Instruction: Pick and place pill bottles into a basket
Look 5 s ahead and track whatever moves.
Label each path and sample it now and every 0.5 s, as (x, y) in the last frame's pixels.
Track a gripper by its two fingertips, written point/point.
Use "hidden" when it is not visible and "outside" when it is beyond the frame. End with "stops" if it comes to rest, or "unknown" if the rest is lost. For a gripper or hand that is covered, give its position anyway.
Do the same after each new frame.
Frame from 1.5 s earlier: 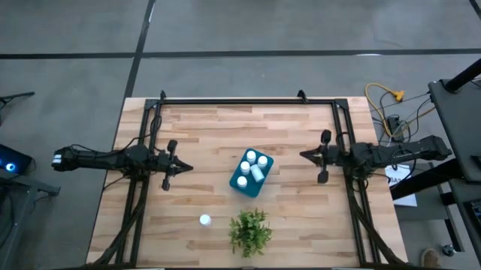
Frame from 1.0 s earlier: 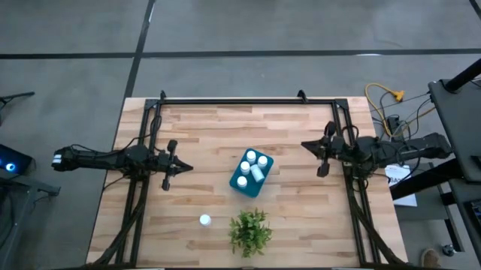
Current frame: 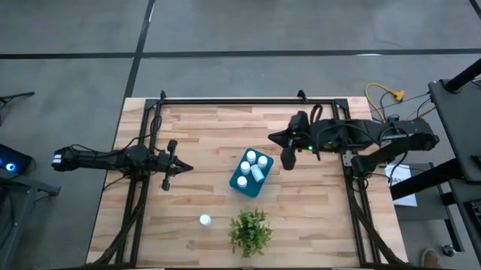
robot's right gripper: (269, 137)/(269, 137) (256, 146)/(256, 146) (266, 159)/(267, 158) (264, 161)/(272, 155) (263, 161)/(275, 152) (260, 175)/(270, 166) (258, 178)/(268, 168) (258, 175)/(267, 166) (256, 180)/(263, 170) stops

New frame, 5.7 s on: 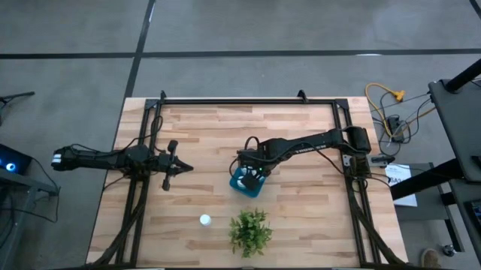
white pill bottle: (245, 168) (245, 168) (246, 168) (247, 168) (246, 168) (246, 169) (246, 170) (246, 171) (247, 173) (248, 174) (250, 176)
white pill bottle: (242, 182) (242, 182) (243, 183) (244, 183) (244, 183) (244, 183) (244, 184) (246, 184) (251, 185) (255, 186) (258, 187)

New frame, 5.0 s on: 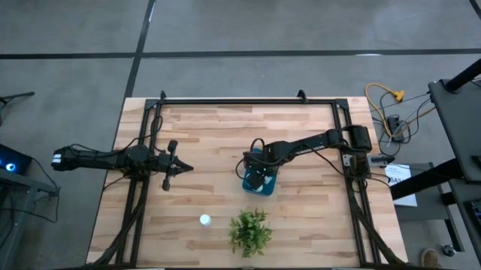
white pill bottle: (265, 176) (265, 176) (265, 176) (265, 175) (265, 173) (264, 169) (263, 162) hidden hidden hidden (270, 134)
robot's right gripper: (258, 179)/(265, 173) (259, 178)/(264, 173) (260, 178)/(265, 174) (261, 177)/(266, 172) (260, 173)/(265, 168) (258, 170)/(263, 165) (255, 161)/(260, 156) (255, 152)/(260, 146) (257, 147)/(262, 141) (262, 134)/(268, 127) (265, 136)/(270, 129)

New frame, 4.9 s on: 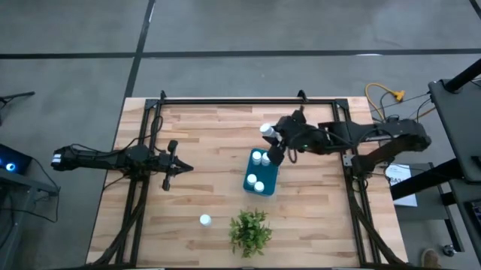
white pill bottle: (270, 132) (272, 143) (275, 149) (278, 154) stops
robot's left gripper: (194, 170)/(194, 170) (194, 170)/(194, 170) (194, 170)/(194, 170) (194, 170)/(194, 170) (194, 168)/(194, 168) (193, 159)/(193, 159) (198, 151)/(198, 157) (208, 135)/(211, 150) (220, 141)/(220, 155) (230, 138)/(229, 157) (237, 127)/(236, 145)
robot's right gripper: (264, 136)/(269, 129) (268, 148)/(269, 140) (275, 158)/(274, 149) (275, 160)/(275, 151) stops

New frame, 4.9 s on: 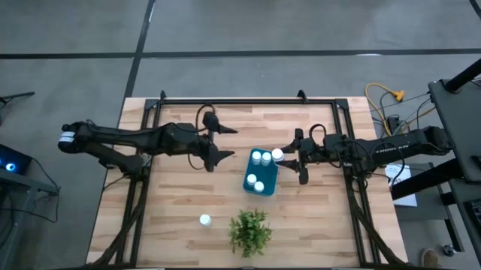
white pill bottle: (278, 155) (278, 156) (278, 158) (278, 159) (278, 160) (278, 161) (277, 164) (272, 169) (265, 172) stops
robot's left gripper: (237, 132)/(235, 150) (233, 107)/(239, 123) (241, 107)/(250, 125) (253, 135)/(251, 150) (253, 133)/(252, 151) (263, 145)/(253, 158) (266, 158)/(252, 167) (269, 161)/(256, 172) (265, 164)/(251, 176) (265, 159)/(252, 172) (266, 162)/(254, 176)
robot's right gripper: (275, 161)/(275, 153) (275, 161)/(275, 153) (276, 163)/(275, 155) (276, 164)/(275, 156) (276, 165)/(275, 157) (276, 165)/(275, 157) (277, 170)/(275, 162) (277, 173)/(274, 165) (263, 179)/(260, 171) stops

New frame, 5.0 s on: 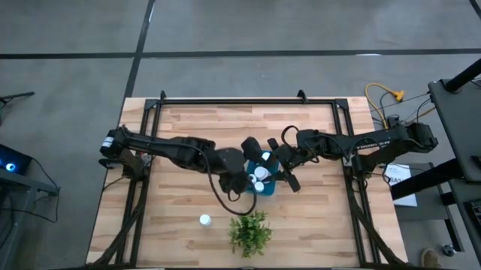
robot's left gripper: (266, 162)/(254, 176) (267, 162)/(255, 177) (266, 167)/(253, 181) (268, 168)/(255, 181) stops

